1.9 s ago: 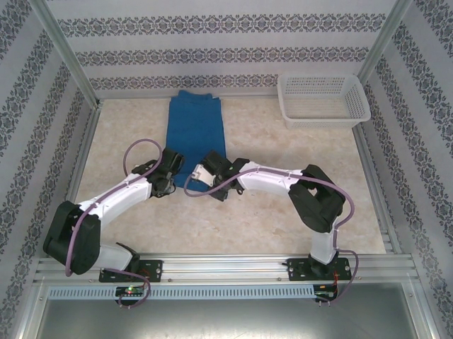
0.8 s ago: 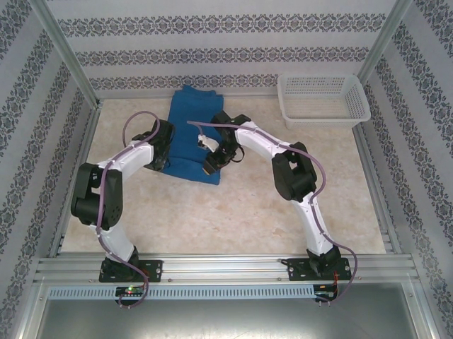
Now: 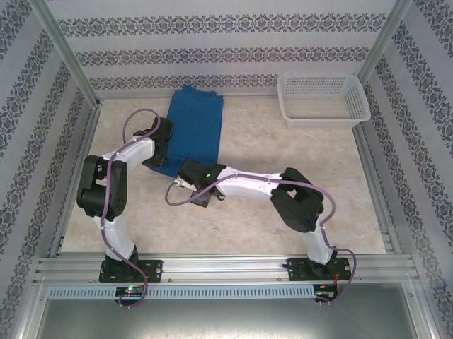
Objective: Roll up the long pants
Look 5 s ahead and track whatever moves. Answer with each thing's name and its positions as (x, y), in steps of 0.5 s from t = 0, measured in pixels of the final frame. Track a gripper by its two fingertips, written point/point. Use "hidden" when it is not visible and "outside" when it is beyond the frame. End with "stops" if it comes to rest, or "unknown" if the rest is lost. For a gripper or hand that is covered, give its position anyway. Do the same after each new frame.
blue long pants: (193, 135) (192, 133) (191, 132) (192, 137) (194, 142) (196, 142) (196, 142) (196, 141) (196, 148) (200, 149) (202, 147)
robot's left gripper: (154, 160)/(155, 158) (154, 160)/(154, 158) (146, 162)/(156, 140) (147, 175)/(156, 153) (153, 162)/(154, 161) (154, 161)/(155, 157) (153, 161)/(155, 158) (149, 168)/(157, 148) (152, 169)/(160, 147) (164, 158)/(165, 154) (165, 158)/(166, 154)
robot's right gripper: (200, 197)/(208, 177) (199, 178)/(200, 172) (200, 173)/(200, 172) (199, 172)/(199, 171) (195, 180)/(196, 180) (199, 193)/(209, 175) (198, 192)/(202, 177) (199, 182)/(200, 179) (196, 186)/(197, 184) (196, 188)/(205, 179) (188, 194)/(198, 172)

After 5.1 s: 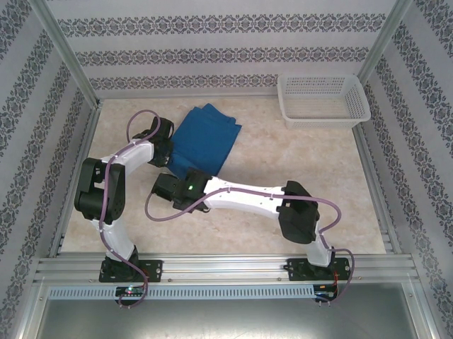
blue long pants: (202, 146) (204, 144) (203, 139) (204, 142) (205, 149) (207, 155) (211, 155) (211, 154) (210, 145) (210, 148) (209, 160)
robot's left gripper: (165, 158)/(166, 154) (165, 158)/(166, 154) (165, 160)/(170, 150) (164, 165)/(174, 144) (164, 165)/(175, 144) (167, 163)/(174, 147) (172, 156)/(174, 152) (169, 158)/(172, 153) (170, 159)/(172, 154) (165, 165)/(177, 145) (166, 161)/(178, 140)
robot's right gripper: (188, 197)/(196, 175) (197, 192)/(202, 172) (203, 179)/(203, 178) (203, 179)/(204, 177) (201, 179)/(202, 178) (201, 183)/(203, 183) (204, 185)/(219, 176) (189, 196)/(201, 175) (211, 179)/(212, 177) (211, 177)/(213, 174) (203, 181)/(205, 181)

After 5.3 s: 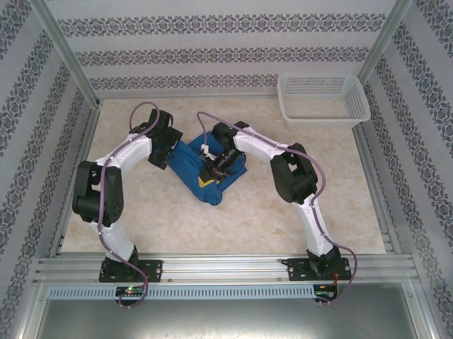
blue long pants: (208, 167) (209, 168) (211, 169) (217, 169) (220, 167) (223, 162) (227, 154) (225, 160) (213, 175) (210, 175) (213, 173)
robot's left gripper: (166, 161)/(177, 140) (164, 165)/(176, 144) (176, 168)/(189, 149) (191, 160)/(192, 158) (192, 160)/(193, 158) (193, 159)/(194, 157) (193, 160)/(198, 153) (182, 156)/(194, 135) (182, 156)/(193, 136) (173, 160)/(187, 140) (175, 172)/(189, 153)
robot's right gripper: (202, 187)/(205, 187) (203, 187)/(205, 188) (204, 187)/(206, 188) (204, 185)/(215, 188) (195, 189)/(213, 172) (205, 191)/(213, 169) (218, 178)/(220, 176) (219, 176)/(222, 175) (199, 181)/(201, 182) (201, 178)/(203, 179) (206, 175)/(208, 177)

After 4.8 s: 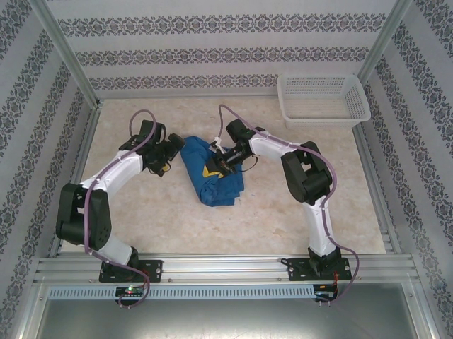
blue long pants: (212, 172) (214, 173) (217, 174) (219, 175) (207, 182) (195, 188) (196, 184) (201, 177) (197, 164) (192, 152) (221, 126)
robot's left gripper: (168, 166)/(183, 146) (184, 168)/(196, 149) (196, 159)/(202, 149) (194, 155)/(196, 152) (168, 165)/(170, 162) (166, 168)/(169, 165) (172, 167)/(175, 165) (167, 158)/(181, 139) (148, 142)/(160, 119) (150, 148)/(162, 126) (154, 153)/(166, 132)
robot's right gripper: (205, 175)/(207, 177) (207, 176)/(209, 178) (209, 178)/(211, 180) (214, 177)/(230, 175) (193, 179)/(213, 166) (174, 198)/(194, 181) (192, 196)/(196, 192) (201, 189)/(205, 188) (196, 175)/(199, 176) (191, 159)/(192, 162) (200, 138)/(200, 141)

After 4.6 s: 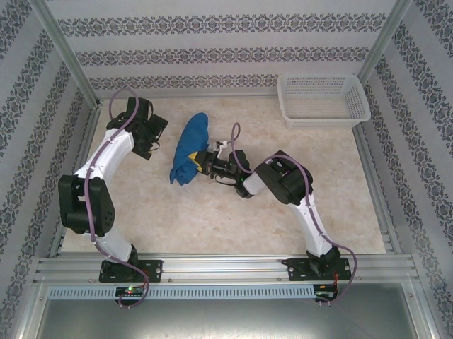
blue long pants: (190, 150) (229, 120) (267, 90) (306, 60) (311, 70) (317, 81) (320, 89) (320, 97) (321, 112) stops
robot's left gripper: (151, 150)/(163, 128) (152, 151)/(164, 130) (149, 147)/(161, 125) (140, 144)/(150, 121) (140, 144)/(150, 121) (142, 144)/(152, 123) (137, 142)/(146, 121) (136, 144)/(145, 122) (135, 146)/(143, 124) (107, 148)/(127, 133) (108, 181)/(131, 171)
robot's right gripper: (191, 157)/(191, 160) (207, 131)/(207, 134) (241, 87)/(241, 90) (301, 66)/(301, 70) (321, 91)/(321, 95) (319, 94)/(320, 97) (305, 83)/(306, 87) (306, 91)/(312, 111) (329, 79)/(349, 97) (307, 140)/(333, 146) (297, 153)/(321, 155)

